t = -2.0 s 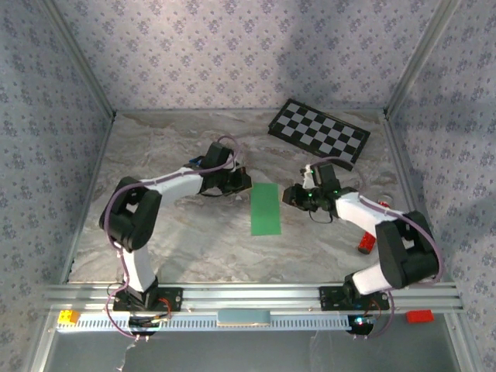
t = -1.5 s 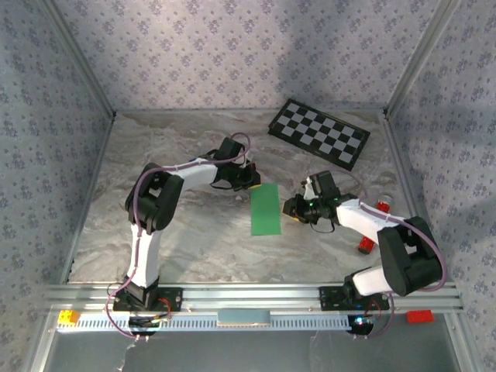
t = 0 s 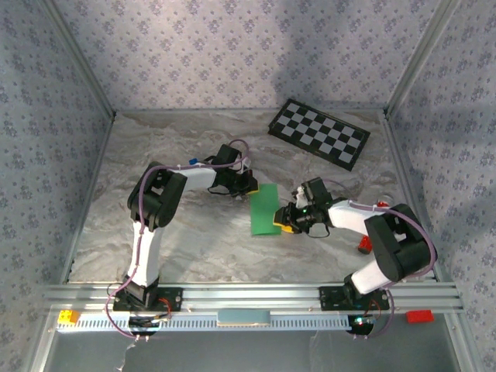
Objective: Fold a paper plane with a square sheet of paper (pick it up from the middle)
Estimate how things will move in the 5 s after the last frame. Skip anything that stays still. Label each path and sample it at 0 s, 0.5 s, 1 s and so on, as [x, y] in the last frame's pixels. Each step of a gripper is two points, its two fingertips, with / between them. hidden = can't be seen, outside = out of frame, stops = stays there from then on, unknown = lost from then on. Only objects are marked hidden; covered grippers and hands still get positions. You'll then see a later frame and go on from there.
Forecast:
robot's left gripper: [257, 190]/[257, 190] [257, 190]/[257, 190] [257, 190]/[257, 190] [252, 186]/[259, 184] [250, 187]/[258, 188] [264, 215]/[274, 224] [267, 222]/[277, 235] [268, 221]/[275, 230] [271, 225]/[271, 225] [270, 216]/[270, 216] [271, 217]/[271, 217]
robot's right gripper: [273, 222]/[279, 226] [270, 216]/[276, 220] [270, 210]/[274, 214] [271, 209]/[272, 210] [271, 207]/[272, 207] [271, 206]/[272, 207] [271, 206]/[271, 206] [271, 206]/[272, 206] [272, 206]/[273, 207] [284, 198]/[289, 203] [287, 207]/[288, 208]

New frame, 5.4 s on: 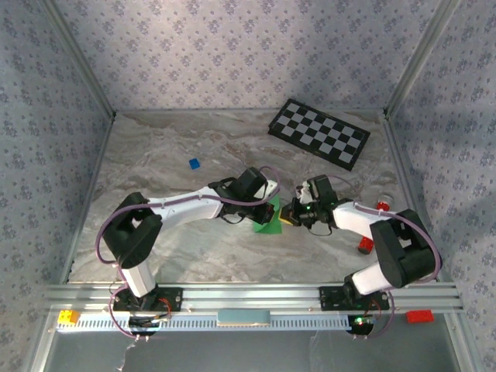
robot's left gripper: [271, 216]/[271, 216] [271, 216]/[271, 216] [263, 215]/[263, 215] [260, 215]/[260, 215] [258, 218]/[258, 218] [259, 217]/[259, 217] [257, 216]/[257, 216] [257, 214]/[257, 214] stops

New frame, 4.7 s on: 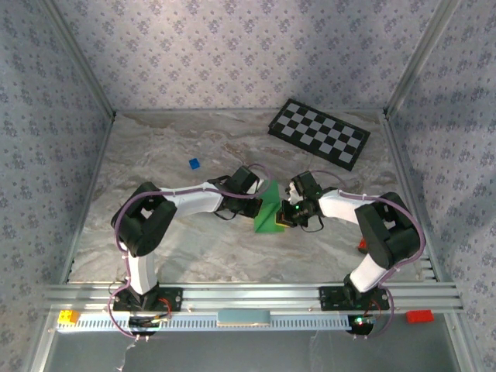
robot's right gripper: [277, 222]/[278, 222] [277, 222]/[278, 222] [277, 222]/[278, 222] [278, 222]/[278, 222] [278, 221]/[279, 221] [269, 207]/[270, 207] [263, 211]/[264, 211] [265, 217]/[266, 217] [269, 205]/[269, 205] [273, 207]/[273, 207] [277, 205]/[277, 206]

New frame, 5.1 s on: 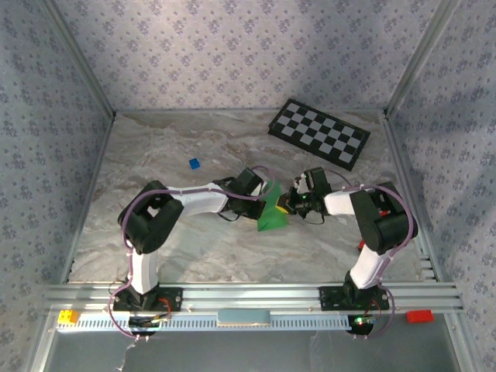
robot's left gripper: [259, 213]/[259, 213] [259, 213]/[259, 213] [259, 213]/[259, 213] [259, 213]/[259, 213] [254, 211]/[258, 213] [265, 209]/[266, 209] [271, 221]/[271, 221] [270, 225]/[270, 225] [267, 229]/[267, 229] [264, 232]/[264, 232] [256, 236]/[256, 236]
robot's right gripper: [277, 205]/[277, 205] [285, 199]/[285, 199] [270, 202]/[270, 202] [270, 214]/[271, 214] stops

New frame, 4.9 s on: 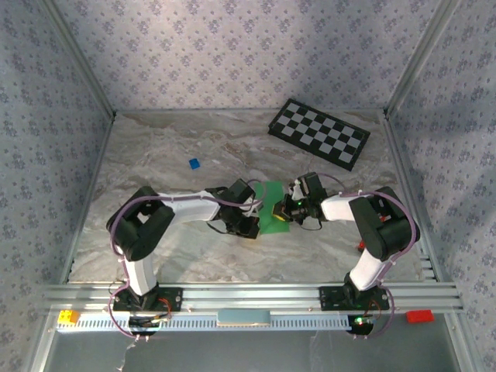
robot's left gripper: [256, 237]/[256, 237] [271, 218]/[271, 218] [266, 225]/[266, 225] [265, 226]/[265, 226] [265, 226]/[265, 226] [265, 226]/[265, 226] [269, 220]/[270, 220] [271, 223]/[272, 223] [263, 230]/[264, 230] [253, 235]/[254, 235] [263, 205]/[263, 205]
robot's right gripper: [273, 214]/[273, 214] [273, 214]/[273, 214] [273, 213]/[273, 213] [273, 212]/[273, 212] [285, 203]/[285, 204] [277, 202]/[277, 202] [279, 208]/[279, 208] [279, 208]/[279, 208] [279, 209]/[279, 209] [279, 208]/[279, 209] [280, 193]/[282, 195]

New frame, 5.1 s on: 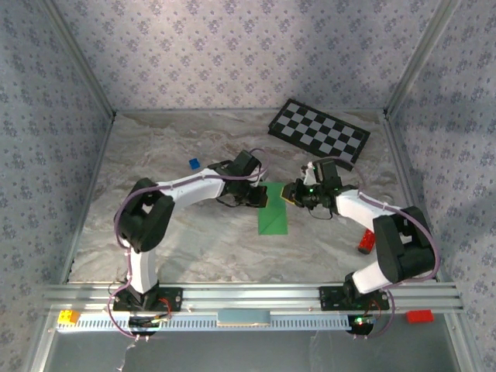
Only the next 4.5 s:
robot's left gripper: [264, 205]/[265, 205] [263, 211]/[263, 211] [263, 215]/[263, 215] stops
robot's right gripper: [281, 195]/[283, 196] [278, 214]/[282, 216] [281, 218]/[288, 223] [283, 222]/[289, 226] [281, 224]/[287, 228] [275, 216]/[282, 222] [277, 211]/[283, 216] [277, 208]/[282, 212] stops

